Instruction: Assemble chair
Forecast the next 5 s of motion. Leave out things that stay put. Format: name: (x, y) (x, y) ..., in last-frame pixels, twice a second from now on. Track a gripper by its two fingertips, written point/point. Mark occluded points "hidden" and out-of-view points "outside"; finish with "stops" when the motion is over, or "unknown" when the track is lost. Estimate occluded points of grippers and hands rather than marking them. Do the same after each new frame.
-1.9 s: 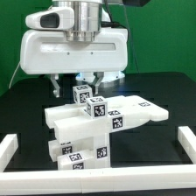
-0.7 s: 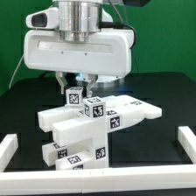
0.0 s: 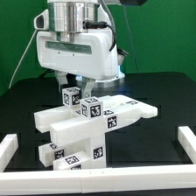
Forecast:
gripper: (66, 94)/(81, 98) (53, 90)/(82, 91) (53, 91)/(87, 90) (55, 94)/(85, 90) (62, 93)/(77, 91) (63, 93)/(78, 93) (67, 92)/(78, 94) (71, 92)/(79, 94) (62, 92)/(90, 94) (55, 93)/(88, 94) (61, 98)/(94, 95)

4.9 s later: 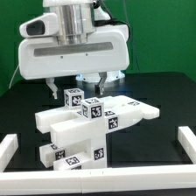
white cube nut with tags: (74, 98) (74, 98) (72, 98) (68, 99) (67, 99) (67, 99) (67, 99) (65, 99) (62, 100) stops
white chair assembly: (92, 131) (91, 132) (89, 132) (85, 132) (84, 132) (84, 132) (84, 132) (83, 132) (81, 132) (80, 132) (79, 133)
gripper: (61, 98)/(94, 94) (70, 97)/(85, 96) (70, 96)/(82, 98) (70, 97)/(77, 100) (55, 95)/(84, 97) (49, 97)/(82, 95) (51, 99)/(83, 98) (61, 98)/(74, 99) (60, 99)/(69, 101) (59, 98)/(68, 101) (52, 97)/(76, 100)

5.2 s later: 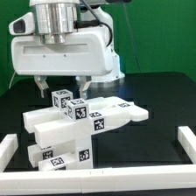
white cube nut with tags: (62, 100) (62, 100) (61, 100) (59, 100) (57, 100) (55, 100) stops
white chair assembly: (79, 133) (79, 133) (79, 133) (75, 133) (69, 133) (63, 133) (59, 134) stops
gripper: (49, 98)/(78, 99) (47, 99)/(81, 98) (42, 100)/(75, 97) (52, 99)/(66, 99) (54, 98)/(66, 99) (54, 98)/(61, 100) (56, 97)/(59, 100) (48, 96)/(68, 101) (39, 97)/(70, 98) (44, 104)/(77, 103) (56, 103)/(64, 103)

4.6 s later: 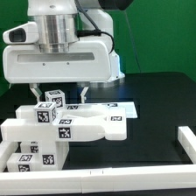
white cube nut with tags: (55, 100) (55, 99) (54, 99) (58, 99) (61, 100) (72, 104) (72, 104) (72, 104) (62, 102) (58, 102) (57, 102)
white chair assembly: (57, 135) (58, 135) (58, 135) (61, 135) (64, 135) (69, 138) (69, 138) (69, 138) (63, 137) (55, 139) (53, 140)
gripper: (44, 104)/(76, 103) (59, 103)/(61, 103) (61, 101)/(61, 101) (57, 91)/(58, 91) (42, 106)/(68, 107) (38, 100)/(69, 100) (45, 85)/(77, 83) (39, 91)/(74, 90) (10, 103)/(45, 104) (2, 105)/(36, 107) (0, 106)/(34, 107)

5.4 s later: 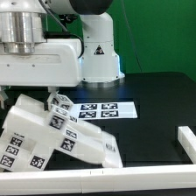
white cube nut with tags: (61, 103) (79, 105) (100, 105) (100, 105) (84, 102) (71, 101) (63, 102) (63, 102) (63, 102) (64, 102) (65, 102)
white chair assembly: (56, 140) (71, 141) (93, 141) (93, 141) (86, 138) (80, 138) (74, 139) stops
gripper: (9, 109)/(43, 110) (30, 112)/(64, 112) (47, 108)/(82, 110) (39, 97)/(73, 99) (22, 96)/(56, 98) (5, 107)/(38, 110) (6, 107)/(38, 110) (11, 83)/(46, 83) (33, 83)/(69, 80) (49, 102)/(84, 100) (57, 104)/(73, 104)

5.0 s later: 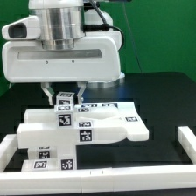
white cube nut with tags: (65, 102) (62, 102) (55, 104) (55, 104) (55, 104) (55, 104) (55, 104) (53, 104) stops
white chair assembly: (76, 139) (71, 139) (61, 141) (60, 141) (60, 141) (60, 141) (60, 141) (60, 141) (58, 141) (57, 141) (55, 141)
gripper: (57, 104)/(73, 104) (54, 104)/(67, 106) (50, 104)/(55, 108) (51, 104)/(51, 108) (53, 105)/(73, 110) (45, 106)/(75, 106) (37, 108)/(72, 104) (47, 107)/(62, 106) (48, 106)/(60, 107) (51, 106)/(57, 108) (54, 106)/(54, 110)

